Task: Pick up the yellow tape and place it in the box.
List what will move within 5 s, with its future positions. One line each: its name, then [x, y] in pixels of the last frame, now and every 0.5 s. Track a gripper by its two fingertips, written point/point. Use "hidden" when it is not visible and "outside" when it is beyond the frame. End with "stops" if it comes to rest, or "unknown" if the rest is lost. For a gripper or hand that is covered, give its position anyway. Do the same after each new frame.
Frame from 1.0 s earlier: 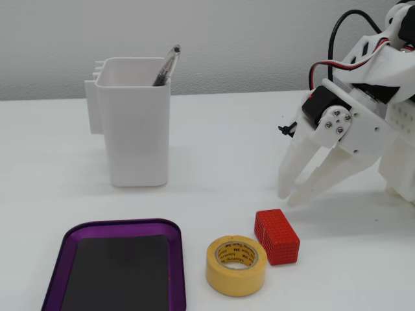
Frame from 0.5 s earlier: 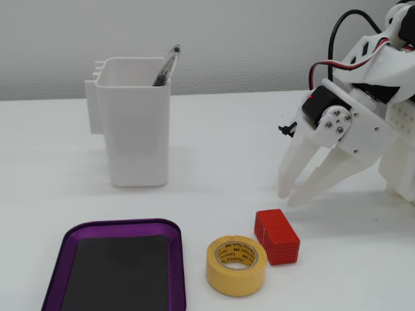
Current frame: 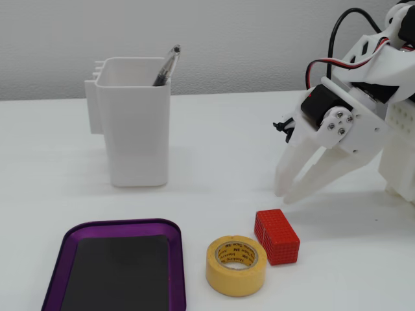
yellow tape roll: [236, 266] [236, 266] [236, 266] [236, 266] [238, 267] [246, 264] [173, 216] [115, 231] [109, 251] [95, 274] [93, 279]
gripper: [296, 171]/[296, 170] [283, 130]/[280, 124] [261, 177]/[253, 166] [277, 231]/[272, 216] [269, 249]/[263, 233] [269, 250]/[269, 249] [199, 204]/[199, 203] [145, 208]/[145, 207] [147, 213]/[147, 211] [157, 171]/[155, 163] [237, 54]/[233, 50]

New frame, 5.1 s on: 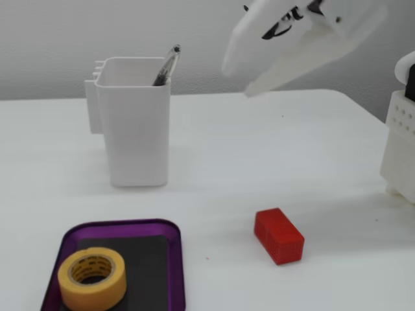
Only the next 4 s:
gripper: [251, 65]/[247, 60] [279, 143]/[277, 137] [295, 165]/[295, 164] stops

